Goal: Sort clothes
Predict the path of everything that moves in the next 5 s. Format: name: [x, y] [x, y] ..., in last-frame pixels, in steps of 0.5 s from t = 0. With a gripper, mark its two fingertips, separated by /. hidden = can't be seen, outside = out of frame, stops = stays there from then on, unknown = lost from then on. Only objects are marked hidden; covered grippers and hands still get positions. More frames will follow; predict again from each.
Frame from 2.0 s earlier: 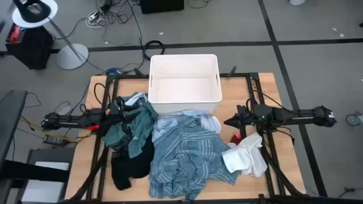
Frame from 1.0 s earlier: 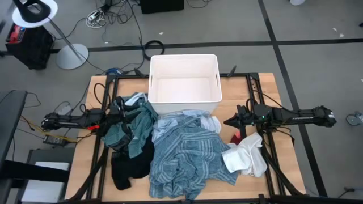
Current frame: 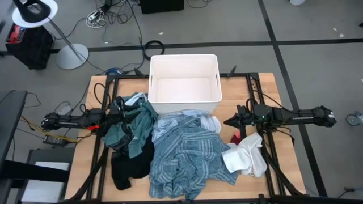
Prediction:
robot's right gripper: [224, 123]/[224, 122] [224, 123]/[224, 122] [224, 123]/[224, 122] [224, 123]/[224, 122] [224, 123]/[224, 122] [224, 123]/[224, 122] [224, 123]/[224, 122] [224, 122]/[224, 121] [224, 114]/[224, 114] [224, 111]/[224, 111] [223, 110]/[223, 110]

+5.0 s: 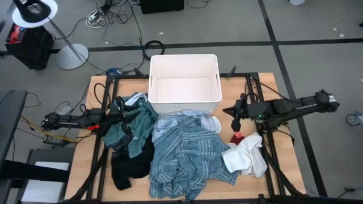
blue striped shirt: [187, 158] [187, 158] [187, 158] [187, 158] [187, 158] [187, 158] [186, 159] [185, 158] [185, 151] [178, 134] [166, 105]
robot's right gripper: [223, 110]/[223, 110] [211, 118]/[211, 118] [198, 128]/[198, 126] [195, 142]/[195, 133] [195, 150]/[196, 139] [197, 154]/[198, 145] [192, 156]/[193, 149] [193, 150]/[193, 149] [193, 134]/[193, 133] [182, 118]/[182, 117] [176, 86]/[176, 86]

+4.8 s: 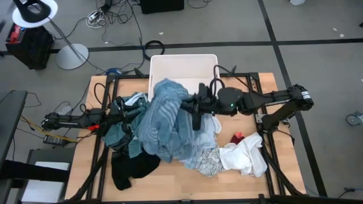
blue striped shirt: [167, 121] [164, 80] [177, 64] [185, 60] [184, 73] [185, 86] [185, 90] stops
robot's right gripper: [176, 102]/[176, 101] [183, 60]/[184, 60] [197, 27]/[198, 27] [196, 24]/[196, 24] [183, 51]/[183, 50] [183, 76]/[183, 75] [183, 90]/[184, 90] [181, 90]/[184, 88] [182, 79]/[186, 76] [189, 76]/[193, 72] [196, 102]/[198, 96]

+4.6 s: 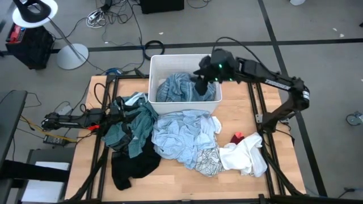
light blue shirt: [183, 135] [183, 135] [183, 135] [183, 135] [183, 137] [182, 137] [183, 136] [185, 133] [190, 125] [192, 118] [202, 98]
robot's right gripper: [190, 80]/[194, 74] [196, 107]/[199, 101] [193, 129]/[195, 123] [186, 134]/[188, 127] [185, 139]/[187, 128] [184, 136]/[185, 133] [185, 132]/[185, 132] [193, 120]/[193, 120] [197, 103]/[197, 103] [201, 90]/[201, 90] [217, 62]/[217, 61]

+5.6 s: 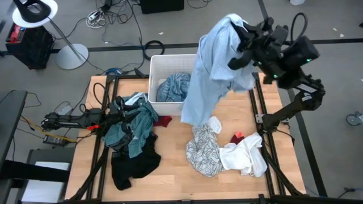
light blue shirt: [219, 67] [199, 52] [192, 39] [187, 57] [181, 75] [181, 82] stops
robot's right gripper: [232, 19]/[232, 18] outside outside [176, 18]/[176, 18] [183, 53]/[183, 53] [179, 73]/[180, 73] [184, 82]/[184, 82] [184, 88]/[187, 86] [180, 80]/[185, 75] [190, 77]/[195, 70] [202, 99]/[206, 91]

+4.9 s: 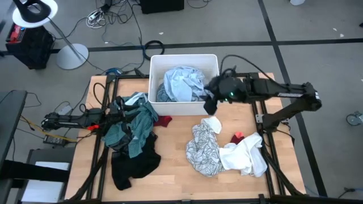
robot's left gripper: [139, 107]/[141, 112] [139, 106]/[141, 112] [138, 104]/[140, 109] [133, 98]/[134, 103] [137, 98]/[140, 103] [127, 101]/[131, 104] [131, 97]/[135, 100] [132, 99]/[136, 102] [134, 104]/[134, 104] [127, 97]/[127, 97] [121, 79]/[121, 79]
robot's right gripper: [200, 96]/[205, 89] [203, 111]/[207, 103] [203, 115]/[208, 109] [201, 122]/[206, 116] [202, 122]/[206, 116] [202, 123]/[206, 116] [201, 124]/[205, 118] [201, 125]/[205, 118] [201, 127]/[204, 120] [208, 133]/[211, 127] [211, 135]/[214, 129]

